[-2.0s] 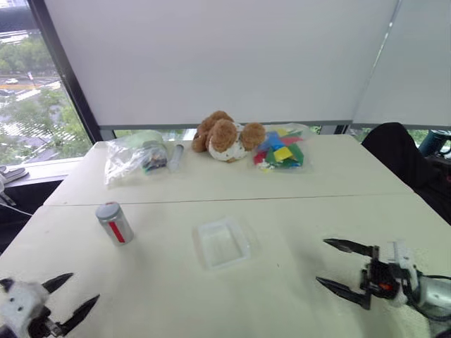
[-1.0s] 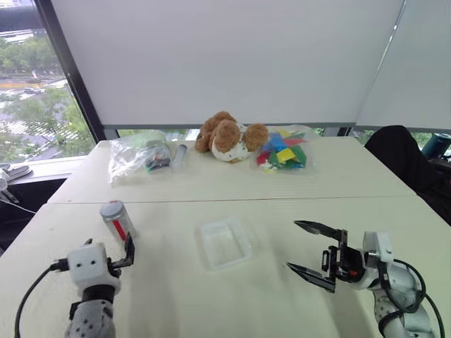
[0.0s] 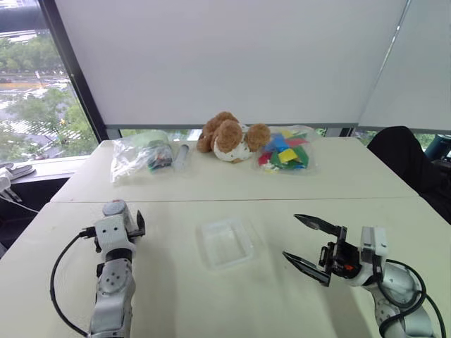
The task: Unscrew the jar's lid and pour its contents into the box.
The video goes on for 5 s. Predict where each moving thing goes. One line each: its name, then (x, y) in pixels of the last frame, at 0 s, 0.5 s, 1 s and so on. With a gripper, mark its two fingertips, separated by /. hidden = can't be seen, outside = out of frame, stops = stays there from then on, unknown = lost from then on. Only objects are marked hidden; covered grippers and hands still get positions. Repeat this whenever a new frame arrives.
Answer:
silver jar with red stripe: (119, 224) (136, 220) (190, 215) (210, 225) (220, 233) (230, 241) (219, 228) (212, 219) (213, 222) (212, 222) (212, 226)
round grey lid with red mark: (114, 208) (131, 204) (187, 196) (209, 206) (220, 213) (230, 221) (218, 208) (209, 200) (212, 203) (212, 203) (210, 207)
left gripper: (101, 215)/(138, 210) (126, 211)/(148, 210) (195, 202)/(205, 216) (217, 211)/(225, 229) (228, 217)/(236, 242) (239, 224)/(247, 254) (227, 212)/(236, 235) (218, 205)/(229, 222) (221, 207)/(231, 225) (220, 208)/(230, 225) (219, 212)/(229, 230)
right gripper: (293, 215)/(283, 251) (280, 208)/(269, 244) (224, 179)/(214, 210) (202, 188)/(194, 218) (205, 200)/(208, 231) (208, 212)/(223, 243) (211, 189)/(215, 222) (207, 172)/(200, 206) (198, 179)/(191, 213) (202, 184)/(196, 216) (230, 186)/(228, 214)

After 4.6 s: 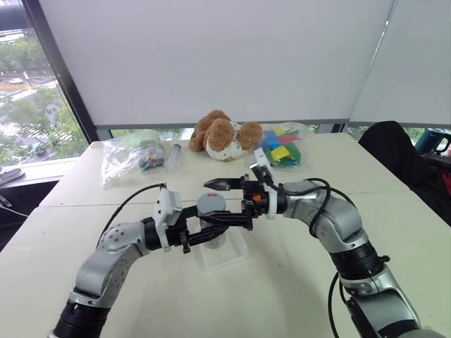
silver jar with red stripe: (212, 222) (211, 227) (212, 227) (214, 227) (215, 228) (216, 229) (217, 229) (209, 227) (198, 220) (193, 213) (173, 209)
round grey lid with red mark: (211, 203) (210, 208) (211, 208) (214, 208) (214, 209) (216, 211) (217, 202) (265, 174) (311, 208) (322, 228) (327, 232)
left gripper: (220, 208)/(230, 225) (219, 213)/(228, 232) (220, 213)/(230, 232) (222, 213)/(232, 232) (223, 213)/(233, 232) (224, 214)/(234, 234) (225, 214)/(235, 234) (217, 212)/(226, 232) (205, 207)/(214, 223) (199, 200)/(209, 214) (179, 198)/(187, 213)
right gripper: (203, 184)/(198, 216) (237, 187)/(235, 214) (203, 180)/(197, 215) (199, 184)/(193, 218) (212, 187)/(210, 220) (209, 190)/(210, 224) (205, 189)/(207, 212) (253, 166)/(249, 176) (310, 195)/(297, 206) (324, 215)/(307, 224) (311, 205)/(300, 234)

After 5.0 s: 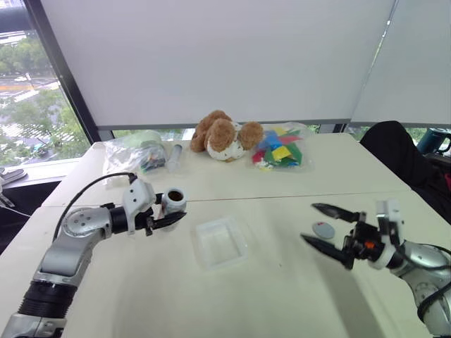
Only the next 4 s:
silver jar with red stripe: (173, 209) (187, 185) (206, 197) (201, 202) (150, 209) (76, 227) (77, 234) stops
left gripper: (179, 198)/(187, 213) (199, 175)/(197, 189) (221, 197)/(215, 200) (214, 200)/(211, 206) (152, 194)/(164, 210) (63, 220)/(90, 215) (67, 232)/(95, 227) (70, 253)/(99, 256) (78, 285)/(100, 313)
right gripper: (311, 205)/(300, 234) (293, 218)/(283, 250) (297, 216)/(283, 246) (297, 218)/(283, 247) (290, 214)/(279, 248) (277, 214)/(270, 256) (279, 221)/(274, 262) (306, 236)/(299, 275) (330, 251)/(327, 295)

